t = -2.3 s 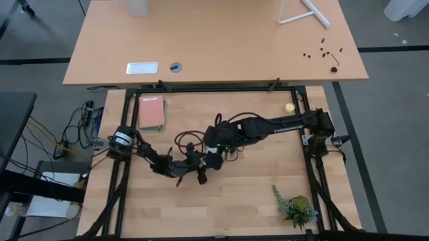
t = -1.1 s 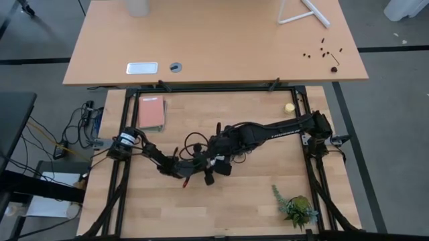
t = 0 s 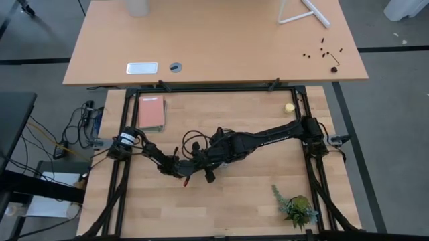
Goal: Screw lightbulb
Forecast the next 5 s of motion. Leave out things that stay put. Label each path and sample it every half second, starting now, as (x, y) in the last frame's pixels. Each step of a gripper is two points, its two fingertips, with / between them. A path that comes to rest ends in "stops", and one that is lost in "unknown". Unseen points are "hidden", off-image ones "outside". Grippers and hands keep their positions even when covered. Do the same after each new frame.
robot's left gripper: (218, 151)/(222, 158) (218, 152)/(222, 159) (219, 154)/(222, 162) (221, 161)/(222, 169) (221, 161)/(223, 170) (221, 162)/(223, 170) (219, 157)/(222, 164) (218, 154)/(221, 161) (218, 154)/(221, 161) (218, 154)/(221, 161) (219, 158)/(221, 165)
robot's right gripper: (214, 156)/(227, 148) (215, 154)/(226, 147) (217, 159)/(226, 150) (224, 167)/(220, 155) (228, 165)/(217, 158) (226, 170)/(219, 155) (217, 167)/(226, 152) (213, 160)/(225, 148) (210, 160)/(222, 148) (213, 160)/(221, 152) (219, 167)/(221, 157)

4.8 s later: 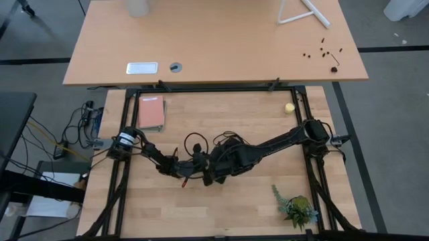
robot's right gripper: (216, 163)/(222, 154) (224, 167)/(221, 159) (236, 156)/(233, 149) (237, 160)/(237, 148) (230, 161)/(233, 150) (226, 165)/(229, 154) (222, 163)/(227, 150) (213, 157)/(221, 146) stops

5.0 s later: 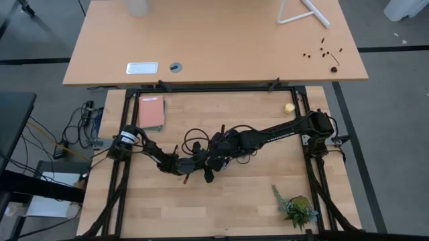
robot's right gripper: (213, 155)/(221, 146) (215, 157)/(219, 147) (220, 161)/(213, 152) (224, 158)/(214, 151) (222, 166)/(215, 151) (218, 167)/(221, 150) (215, 167)/(220, 151) (215, 162)/(224, 148) (216, 162)/(223, 152) (217, 163)/(222, 152) (221, 161)/(219, 150)

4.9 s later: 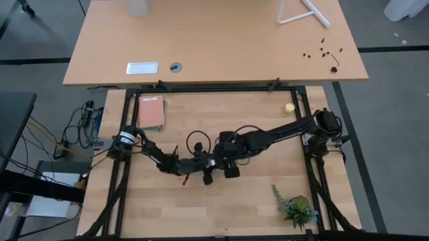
white light bulb: (218, 159) (217, 154) (217, 153) (217, 155) hidden hidden (224, 165) (224, 167) (226, 167) (227, 164) (225, 159)
round white lamp socket with black cord: (219, 163) (217, 157) (217, 156) (218, 160) (221, 166) (222, 168) (223, 170) (224, 172) (225, 173) (225, 171) (223, 168)
robot's left gripper: (219, 157)/(221, 164) (219, 157)/(221, 165) (219, 157)/(221, 165) (214, 152)/(218, 160) (224, 157)/(227, 169) (227, 159)/(229, 167) (229, 164)/(230, 172) (230, 165)/(231, 174) (229, 165)/(231, 173) (229, 164)/(231, 173) (225, 157)/(229, 164)
robot's right gripper: (220, 162)/(219, 151) (226, 158)/(219, 149) (226, 157)/(218, 148) (224, 161)/(218, 150) (223, 167)/(219, 154) (226, 167)/(224, 154) (232, 165)/(222, 157) (231, 167)/(220, 160) (242, 165)/(232, 153) (247, 172)/(246, 158) (231, 169)/(232, 156)

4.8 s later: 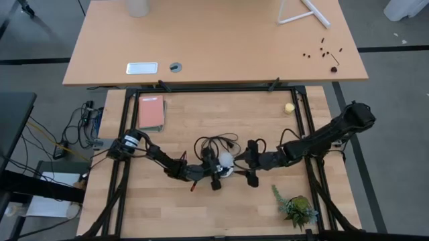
robot's right gripper: (234, 171)/(235, 158) (224, 165)/(226, 152) (225, 157)/(229, 145) (229, 163)/(231, 152) (222, 159)/(225, 148) (228, 160)/(231, 151) (224, 159)/(227, 149) (229, 160)/(232, 150) (223, 158)/(226, 148) (228, 162)/(231, 152) (223, 164)/(224, 153)

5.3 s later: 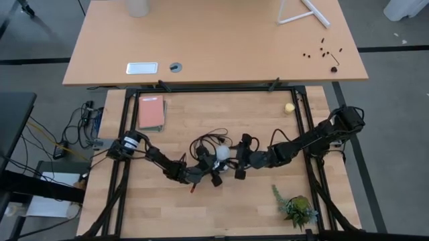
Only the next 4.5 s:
white light bulb: (223, 154) (223, 156) (223, 157) (223, 155) (221, 150) (222, 142) (225, 134) stops
robot's left gripper: (223, 156)/(227, 162) (223, 156)/(227, 163) (223, 156)/(227, 163) (223, 156)/(227, 163) (223, 155)/(227, 162) (223, 157)/(227, 164) (219, 153)/(224, 161) (217, 151)/(224, 161) stops
robot's right gripper: (224, 158)/(226, 148) (229, 157)/(232, 147) (223, 163)/(225, 152) (221, 160)/(223, 146) (223, 155)/(226, 142) (231, 153)/(236, 141) (236, 154)/(241, 142) (227, 143)/(233, 132) (224, 134)/(228, 122) (223, 131)/(226, 120)

